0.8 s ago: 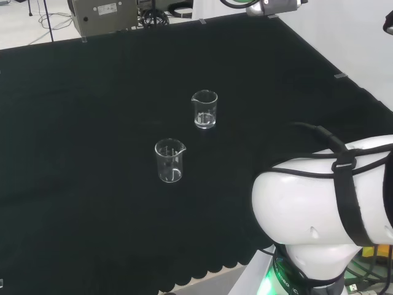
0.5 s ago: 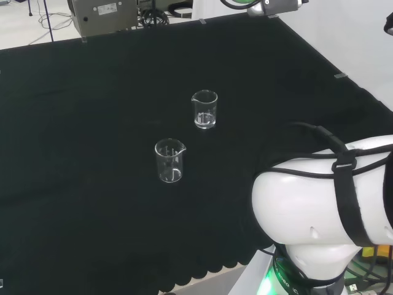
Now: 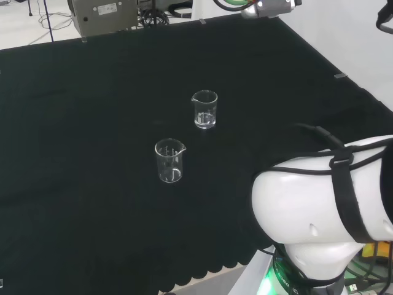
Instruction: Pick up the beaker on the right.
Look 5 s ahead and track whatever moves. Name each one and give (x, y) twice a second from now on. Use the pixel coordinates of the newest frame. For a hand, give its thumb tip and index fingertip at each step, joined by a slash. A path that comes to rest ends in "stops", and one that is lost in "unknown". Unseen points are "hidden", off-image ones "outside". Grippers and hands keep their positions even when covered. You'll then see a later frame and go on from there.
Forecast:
white and black robot hand: outside outside outside (221, 57)/(229, 29) (220, 72)/(226, 46) (219, 87)/(223, 63) (216, 96)/(214, 71) (213, 105)/(210, 77) (209, 110)/(206, 79) (206, 113)/(203, 81) (202, 115)/(200, 84)

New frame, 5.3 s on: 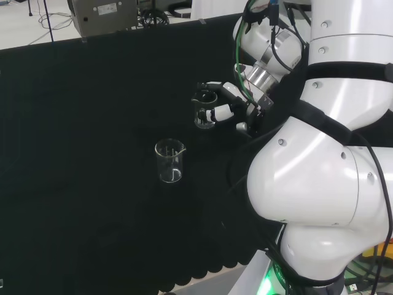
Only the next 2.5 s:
glass beaker with clear liquid: (205, 109) (206, 109) (203, 110) (204, 110) (203, 101) (209, 75)
white and black robot hand: (200, 115)/(199, 86) (198, 113)/(197, 90) (194, 114)/(194, 93) (195, 116)/(196, 98) (193, 106)/(193, 89) (197, 85)/(200, 63)

